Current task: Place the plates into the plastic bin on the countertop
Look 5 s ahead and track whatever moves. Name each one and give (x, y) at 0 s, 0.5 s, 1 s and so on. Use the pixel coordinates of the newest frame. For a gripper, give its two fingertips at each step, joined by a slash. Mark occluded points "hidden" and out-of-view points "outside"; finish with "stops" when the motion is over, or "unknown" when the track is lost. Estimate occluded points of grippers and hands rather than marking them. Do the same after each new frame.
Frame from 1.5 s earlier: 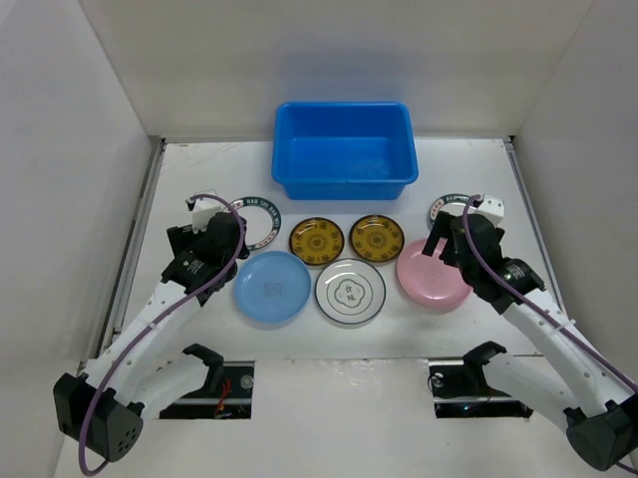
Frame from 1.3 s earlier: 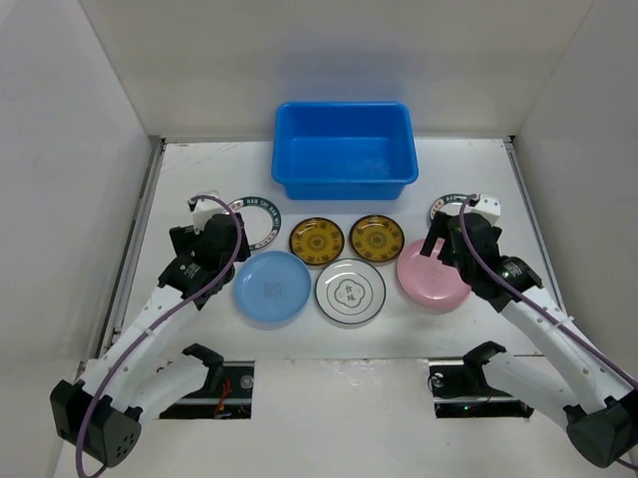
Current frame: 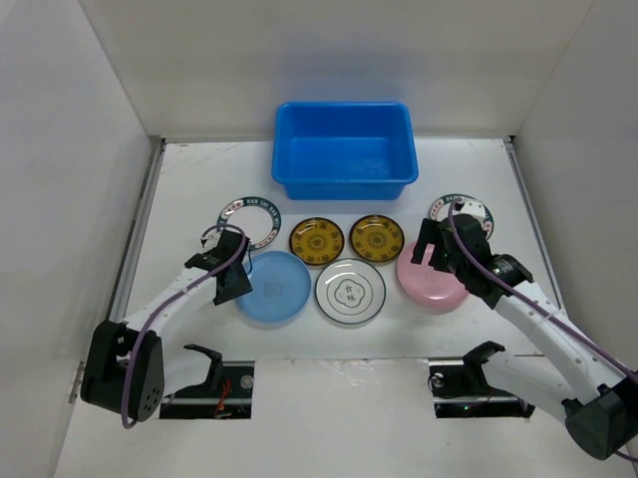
light blue plate: (272, 287) (283, 220) (295, 154) (315, 128) (332, 145) (346, 160) stops
pink plate: (435, 273) (435, 273) (435, 273) (435, 273) (435, 273) (435, 273) (435, 273) (442, 260) (430, 215) (383, 135) (355, 148)
yellow patterned plate: (317, 241) (319, 236) (321, 231) stops
robot's left gripper: (228, 297)/(240, 292) (232, 281)/(234, 280) (225, 182)/(227, 181) (295, 140)/(297, 140) (306, 155)/(321, 154) (288, 117)/(325, 116) (237, 195)/(277, 190) (204, 221)/(245, 211) (211, 228)/(250, 219) (211, 263)/(248, 249) (207, 284)/(241, 265)
robot's right gripper: (416, 249)/(451, 256) (415, 250)/(450, 256) (417, 244)/(452, 250) (430, 243)/(465, 251) (439, 251)/(475, 261) (450, 266)/(481, 284) (451, 285)/(470, 308) (459, 294)/(459, 294) (470, 254)/(470, 254) (415, 140)/(415, 140) (386, 163)/(386, 163)

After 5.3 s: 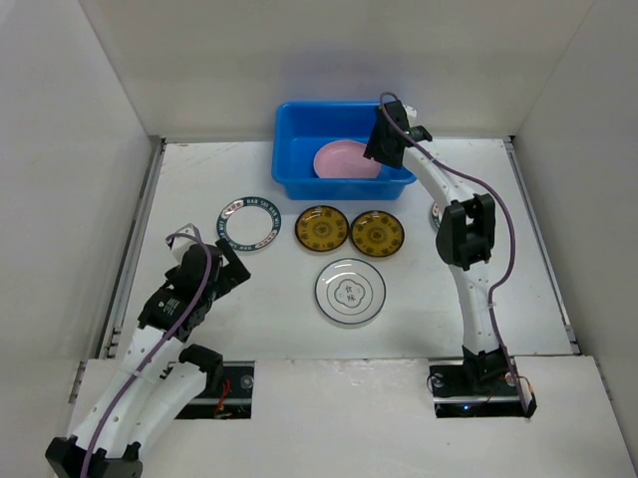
white plate with green lettered rim: (249, 223) (249, 223) (249, 223) (249, 221) (261, 196) (303, 137) (328, 138) (342, 157) (347, 163) stops
robot's left gripper: (208, 285)/(242, 266) (211, 276)/(238, 252) (223, 265)/(231, 246) (233, 242)/(234, 238) (208, 218)/(209, 216) (265, 116)/(266, 115) (310, 148)/(312, 147) (317, 153)/(322, 151) (310, 149)/(337, 145) (263, 98)/(302, 95) (243, 237)/(279, 233)
robot's right gripper: (372, 157)/(389, 164) (367, 147)/(396, 153) (406, 205)/(437, 210) (423, 222)/(454, 228) (424, 228)/(454, 234) (430, 236)/(461, 243) (442, 247)/(472, 256) (448, 251)/(477, 262) (453, 248)/(483, 262) (465, 242)/(480, 267) (459, 230)/(465, 255)

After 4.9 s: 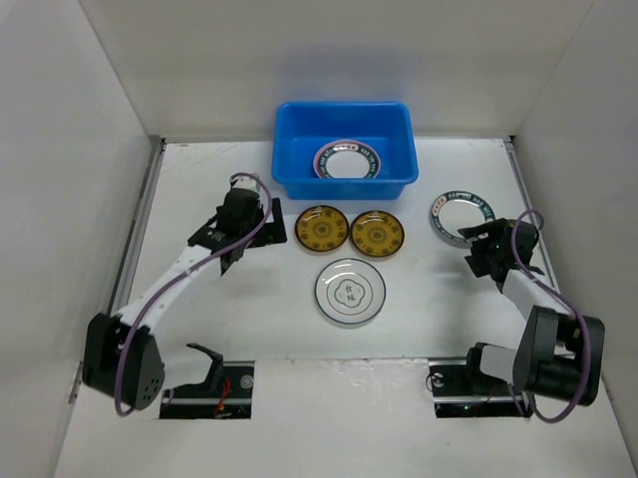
white plate with green lettered rim: (463, 217) (462, 213) (462, 210) (440, 190) (396, 173) (353, 156) (346, 159) stops
white plate with flower emblem: (350, 291) (350, 291) (350, 291) (350, 291) (350, 291) (350, 291) (350, 291) (350, 291) (350, 291) (351, 291) (343, 233)
robot's left gripper: (247, 233)/(283, 230) (224, 252)/(261, 244) (216, 260)/(253, 249) (222, 264)/(257, 254) (228, 275)/(262, 263) (236, 283)/(268, 270) (251, 283)/(280, 270) (273, 287)/(298, 274) (296, 303)/(317, 293) (322, 294)/(326, 292) (314, 262)/(315, 261)
robot's right gripper: (460, 230)/(467, 255) (465, 226)/(465, 246) (463, 231)/(463, 231) (467, 160)/(467, 160) (382, 135)/(382, 135) (362, 156)/(366, 160) (357, 156)/(380, 168) (369, 148)/(399, 156) (391, 199)/(420, 206) (403, 203)/(432, 211) (418, 200)/(447, 210)

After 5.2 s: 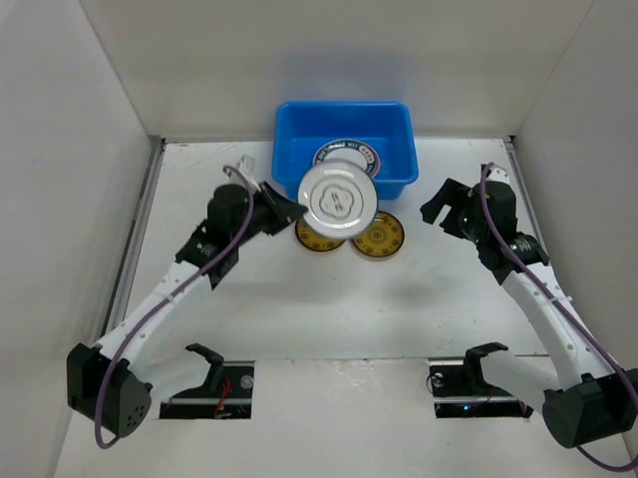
white plate with flower emblem: (338, 199) (347, 143) (343, 147) (341, 153) stops
yellow patterned plate: (377, 234) (377, 234) (377, 234) (377, 234) (377, 234) (377, 234) (377, 234) (378, 230) (377, 172) (353, 148) (346, 147)
robot's left gripper: (305, 208)/(306, 207) (320, 147)/(321, 147) (322, 148)/(323, 147) (310, 154)/(333, 147) (302, 115)/(335, 112) (260, 184)/(297, 179) (243, 238)/(278, 230) (238, 247)/(274, 238) (249, 255)/(283, 247) (252, 267)/(283, 256) (253, 274)/(282, 261)
robot's right gripper: (423, 208)/(451, 219) (420, 232)/(446, 244) (415, 243)/(441, 254) (416, 247)/(441, 259) (408, 255)/(429, 269) (395, 251)/(409, 266) (387, 245)/(394, 256) (395, 256)/(395, 256) (399, 192)/(399, 192) (372, 158)/(372, 158) (363, 157)/(367, 159)

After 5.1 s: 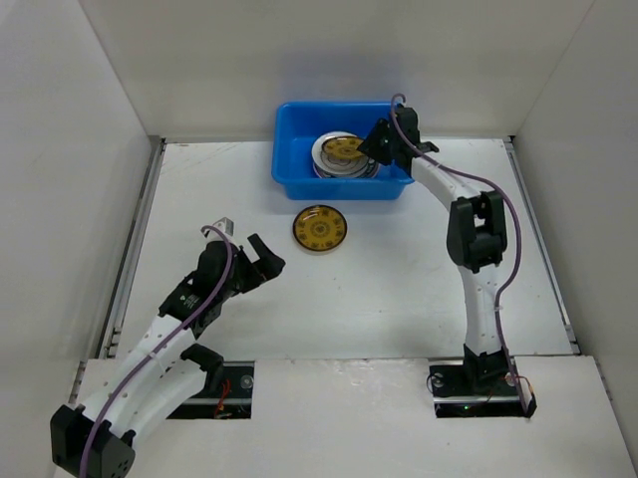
yellow patterned plate: (320, 228) (320, 228) (320, 228) (320, 227) (318, 219) (313, 194) (334, 137) (347, 148) (348, 156) stops
robot's left gripper: (253, 274)/(282, 261) (261, 275)/(289, 260) (285, 268)/(304, 251) (302, 249)/(308, 238) (302, 244)/(302, 243) (286, 207)/(287, 206) (314, 146)/(315, 145) (326, 154)/(327, 154) (323, 156)/(329, 155) (295, 131)/(325, 128) (234, 166)/(272, 160)
robot's right gripper: (359, 149)/(369, 155) (352, 163)/(371, 171) (385, 182)/(406, 188) (410, 218)/(430, 224) (415, 226)/(435, 233) (427, 220)/(447, 231) (428, 225)/(447, 237) (433, 235)/(451, 247) (434, 240)/(453, 252) (438, 248)/(457, 259) (443, 241)/(472, 254)

